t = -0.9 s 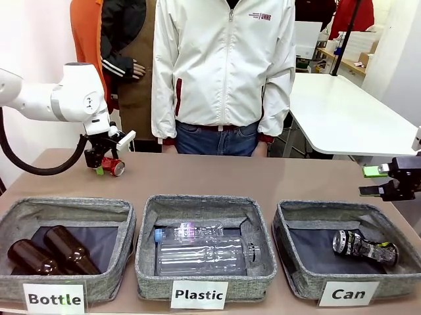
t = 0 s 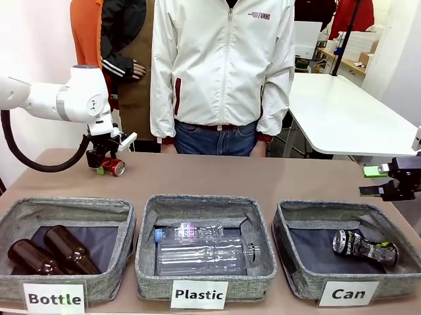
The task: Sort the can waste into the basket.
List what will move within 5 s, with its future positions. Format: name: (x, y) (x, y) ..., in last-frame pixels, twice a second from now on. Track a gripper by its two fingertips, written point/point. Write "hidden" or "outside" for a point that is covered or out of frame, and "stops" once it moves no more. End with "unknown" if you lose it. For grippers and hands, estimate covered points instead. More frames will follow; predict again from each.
crushed red can: (112, 166) (114, 161) (114, 161) (106, 148) (66, 138) (49, 171) (83, 176) (186, 184) (282, 188) (311, 197) (339, 205)
robot's left gripper: (104, 172)/(112, 165) (105, 170)/(112, 164) (108, 169)/(108, 169) (105, 160)/(105, 160) (67, 163)/(67, 163) (57, 192)/(57, 192) (61, 193)/(61, 193) (199, 203)/(199, 203) (312, 201)/(312, 201) (345, 228)/(345, 228) (349, 230)/(347, 217)
robot's right gripper: (360, 191)/(364, 172) (360, 191)/(364, 172) (360, 191)/(364, 172) (360, 191)/(364, 172) (360, 191)/(364, 172) (360, 191)/(364, 172) (360, 191)/(364, 172) (420, 185)/outside outside outside outside

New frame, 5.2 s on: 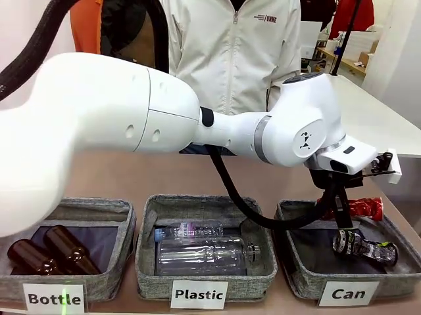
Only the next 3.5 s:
crushed red can: (350, 209) (338, 234) (327, 260) stops
robot's left gripper: (350, 233)/(346, 211) (350, 231)/(345, 210) (350, 228)/(342, 204) (277, 201)/(274, 191) (133, 125)/(143, 126) (28, 152)/(47, 158) (29, 155)/(47, 163) (27, 154)/(46, 161)
robot's right gripper: outside outside outside outside (349, 169)/(345, 149) (303, 161)/(300, 134) stops

